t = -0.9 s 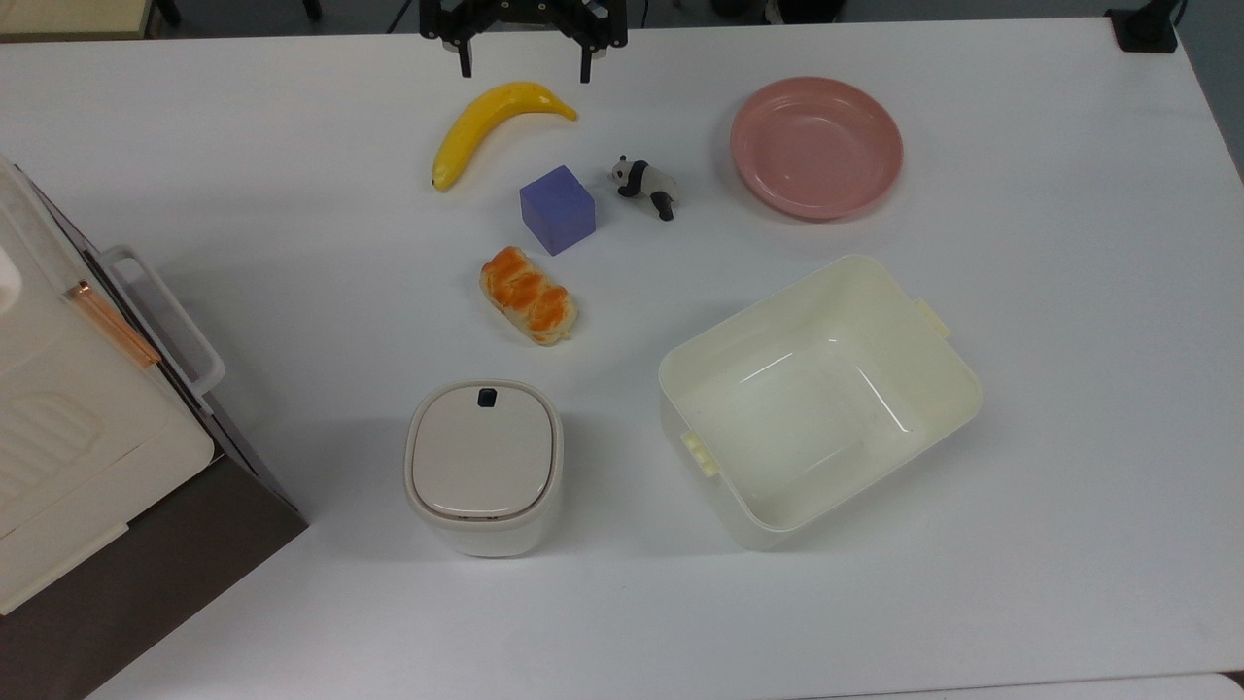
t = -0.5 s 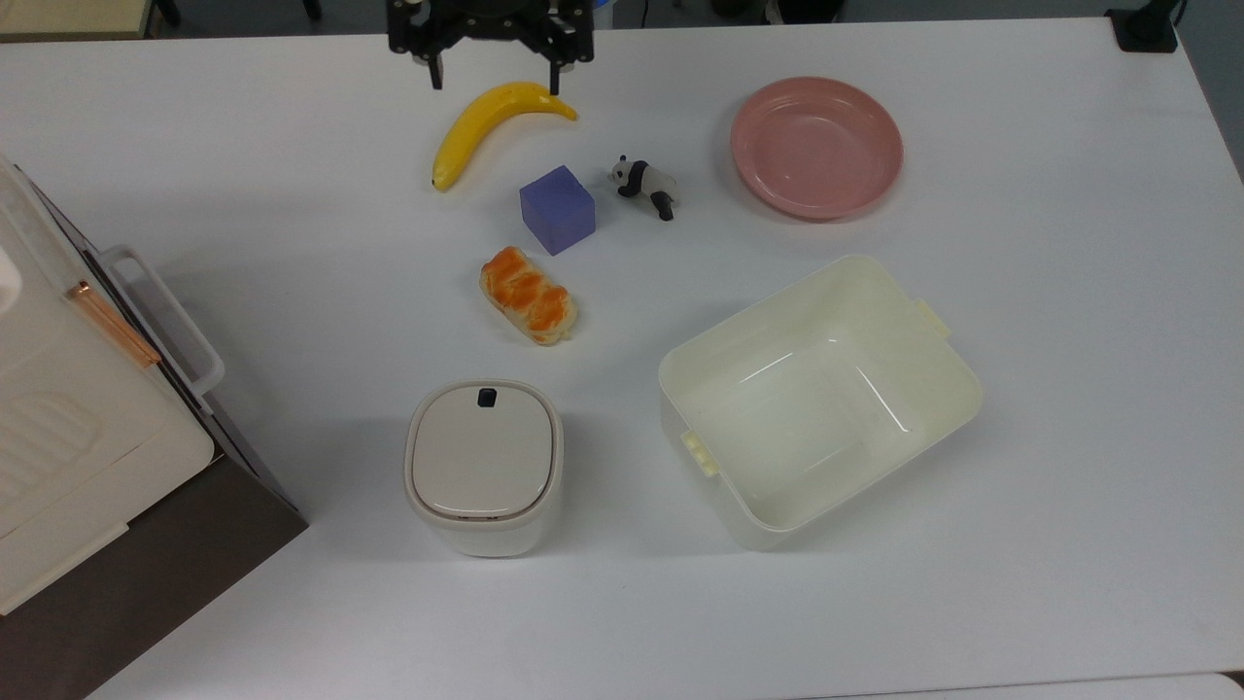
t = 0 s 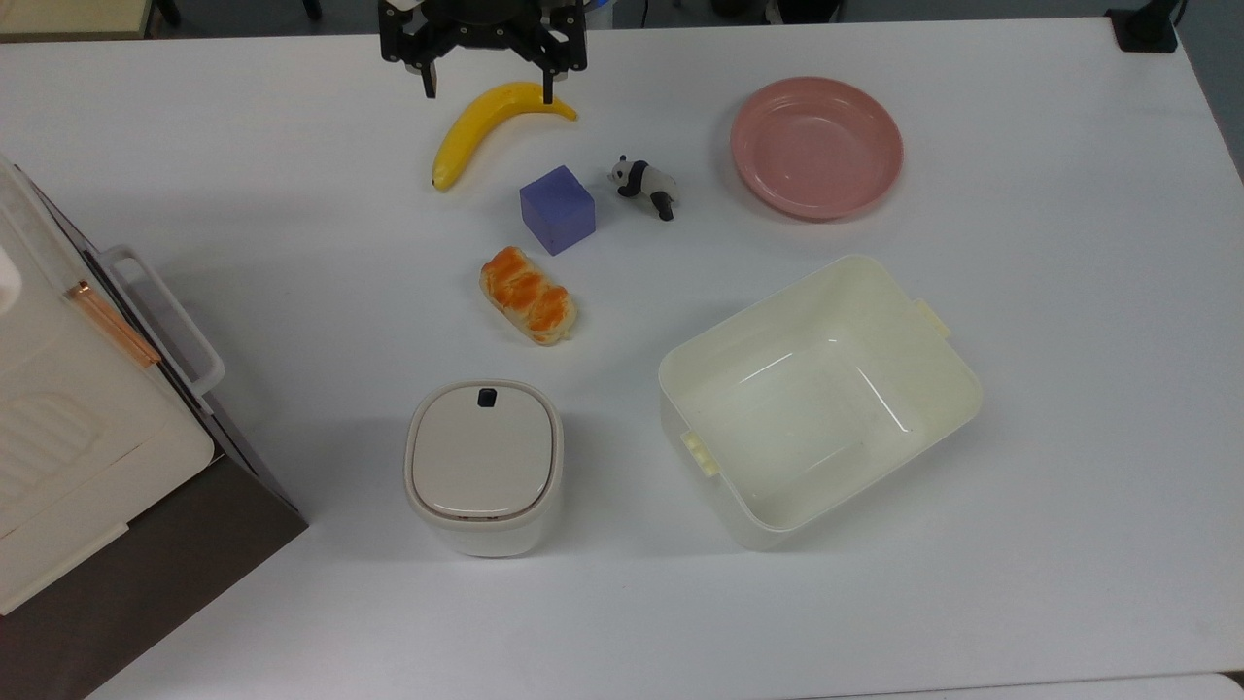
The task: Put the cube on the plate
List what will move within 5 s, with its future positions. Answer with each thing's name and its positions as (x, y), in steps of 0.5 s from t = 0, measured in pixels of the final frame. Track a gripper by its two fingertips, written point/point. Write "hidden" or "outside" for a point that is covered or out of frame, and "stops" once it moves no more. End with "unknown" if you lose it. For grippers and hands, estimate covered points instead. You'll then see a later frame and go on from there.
gripper: (438, 88)/(543, 93) (466, 107)/(567, 98) (540, 145)/(630, 125) (587, 150)/(666, 120) (613, 160)/(683, 126) (626, 175)/(688, 138) (628, 188)/(689, 151) (594, 188)/(665, 158) (530, 211)/(603, 185) (544, 229)/(601, 204) (553, 234)/(591, 215)

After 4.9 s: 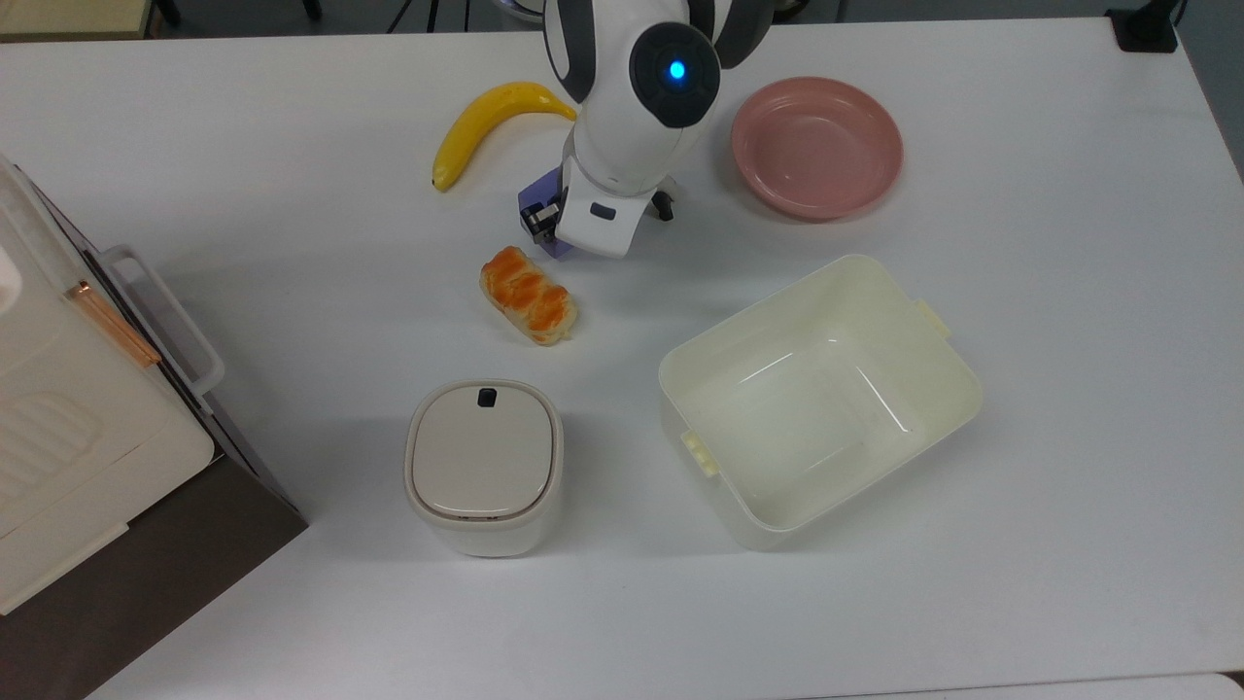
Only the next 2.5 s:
purple cube: (556, 212) (662, 184) (763, 153) (811, 131) (808, 163) (809, 163)
gripper: (550, 232)/(588, 214) (627, 229)/(666, 212) (767, 168)/(800, 150) (816, 133)/(847, 110) (820, 141)/(877, 109) (694, 146)/(787, 134)

